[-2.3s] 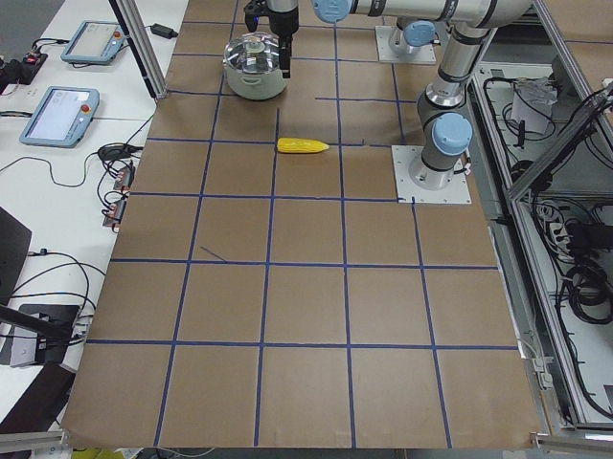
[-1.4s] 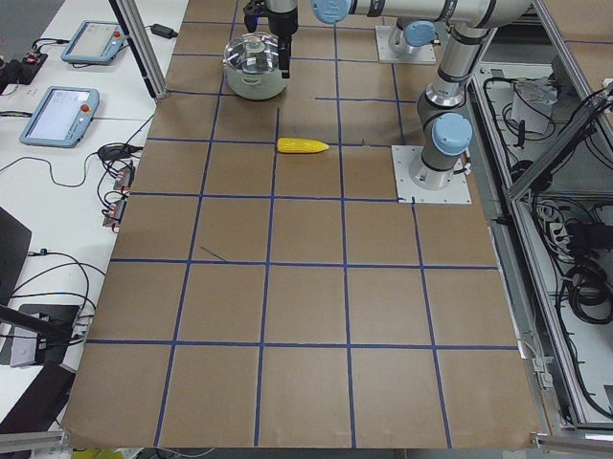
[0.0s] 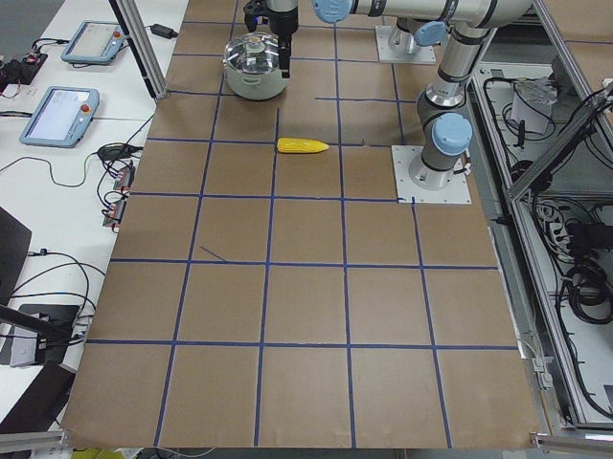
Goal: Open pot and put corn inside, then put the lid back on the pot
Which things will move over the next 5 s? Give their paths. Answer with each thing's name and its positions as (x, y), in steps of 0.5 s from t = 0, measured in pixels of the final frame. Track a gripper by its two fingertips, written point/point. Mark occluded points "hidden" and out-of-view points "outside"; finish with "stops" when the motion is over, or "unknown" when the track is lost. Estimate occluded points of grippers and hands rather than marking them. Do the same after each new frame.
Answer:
glass pot lid: (255, 51) (255, 51) (255, 51) (255, 51) (255, 51) (254, 51) (252, 47) (250, 35) hidden hidden hidden
left gripper: (261, 23)/(261, 17) (259, 35)/(260, 29) (258, 47)/(259, 40) (258, 48)/(259, 41) (259, 50)/(259, 42) (258, 48)/(258, 42) (256, 43)/(256, 39) (253, 31)/(254, 27) outside outside outside
right gripper: (285, 78)/(285, 71) (285, 78)/(285, 71) (285, 78)/(285, 71) (285, 78)/(285, 71) (285, 78)/(285, 71) (285, 78)/(285, 71) (285, 79)/(285, 72) (288, 82)/(288, 74) (289, 104)/(289, 95) (290, 129)/(291, 119) (291, 155)/(292, 142)

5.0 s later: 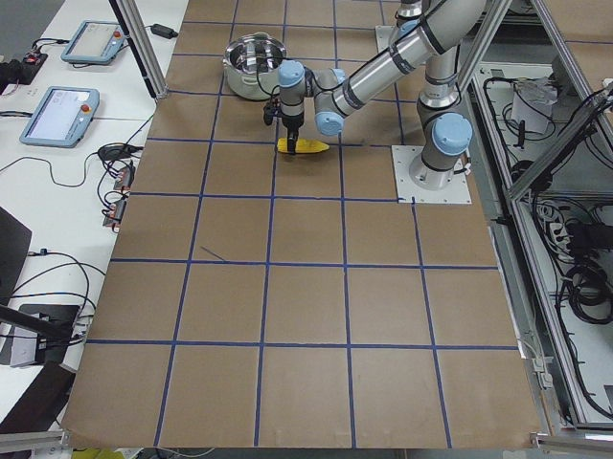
yellow corn cob: (302, 145) (302, 145) (289, 116) (274, 83) (259, 49) (258, 55) (257, 61) (257, 67) stops
right gripper: (291, 155)/(292, 142) (293, 154)/(294, 144) (280, 124)/(281, 115) (266, 89)/(267, 81) (251, 54)/(252, 47) (249, 57)/(250, 49) (246, 60)/(247, 52) (247, 64)/(248, 55) (268, 77)/(269, 68) (289, 89)/(289, 80) (291, 87)/(291, 78)

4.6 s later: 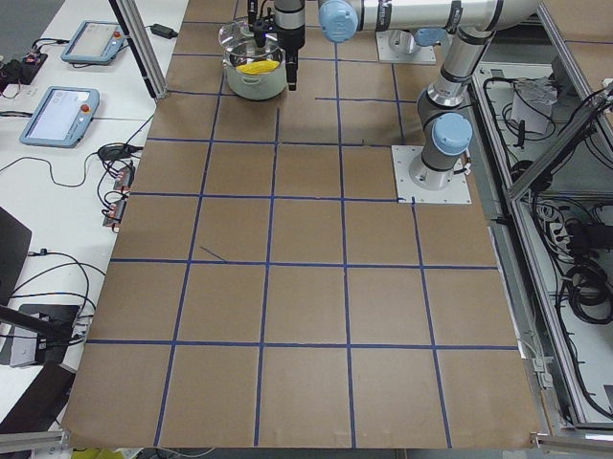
glass pot lid: (248, 37) (251, 44) (253, 49) stops
left gripper: (252, 32)/(252, 28) (254, 40)/(255, 35) (256, 45)/(257, 40) (256, 46)/(257, 42) (257, 47)/(257, 42) (257, 47)/(257, 42) (258, 48)/(258, 41) (256, 40)/(257, 34) (255, 33)/(255, 26) (254, 29)/(255, 22) outside
right gripper: (292, 91)/(292, 82) (290, 86)/(290, 78) (289, 81)/(289, 73) (287, 77)/(287, 70) stops

